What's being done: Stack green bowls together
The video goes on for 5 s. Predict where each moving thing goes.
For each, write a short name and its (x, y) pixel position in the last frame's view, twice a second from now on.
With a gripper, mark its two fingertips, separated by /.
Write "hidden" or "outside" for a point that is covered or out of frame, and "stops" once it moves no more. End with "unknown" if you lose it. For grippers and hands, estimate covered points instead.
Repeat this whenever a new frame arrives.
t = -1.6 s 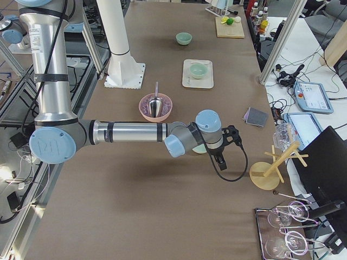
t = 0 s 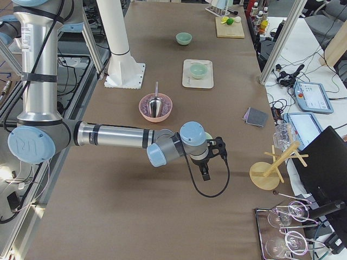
green bowl: (201, 144) (201, 144) (201, 144) (201, 143) (202, 140) (207, 122) (216, 92) (210, 84) (205, 77) (199, 69) (199, 69)
green bowl: (184, 38) (184, 38) (184, 38) (184, 38) (184, 38) (184, 39) (185, 40) (190, 38) (195, 36) (200, 35) (200, 46)
right gripper: (208, 179)/(205, 180) (207, 172)/(204, 173) (206, 164)/(203, 165) (206, 157)/(203, 158) (207, 151)/(205, 152) (212, 132)/(210, 133) (219, 100)/(216, 101) (211, 90)/(209, 91) (204, 81)/(202, 82) (197, 71)/(195, 72) (203, 83)/(200, 84)
left gripper: outside outside outside (194, 28)/(194, 26) (192, 32)/(192, 30) (189, 34)/(189, 33) (186, 36)/(186, 34) (190, 34)/(190, 32) (194, 32)/(194, 30) (198, 30)/(198, 28) (198, 41)/(198, 40)

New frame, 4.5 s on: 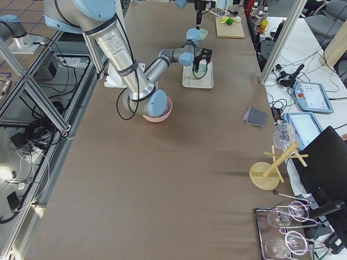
green bowl: (200, 35) (200, 46) (199, 58) (200, 63) (200, 66) stops
right gripper: (197, 71)/(195, 71) (203, 84)/(201, 84) (209, 97)/(207, 97) (213, 103)/(211, 104) (218, 116)/(215, 117) (224, 142)/(220, 143) (231, 169)/(225, 170) (233, 174)/(226, 175) stops
left gripper: (198, 30)/(198, 28) (198, 42)/(198, 40) (199, 53)/(199, 51) (203, 46)/(203, 44) (205, 41)/(205, 40) outside outside outside outside outside outside

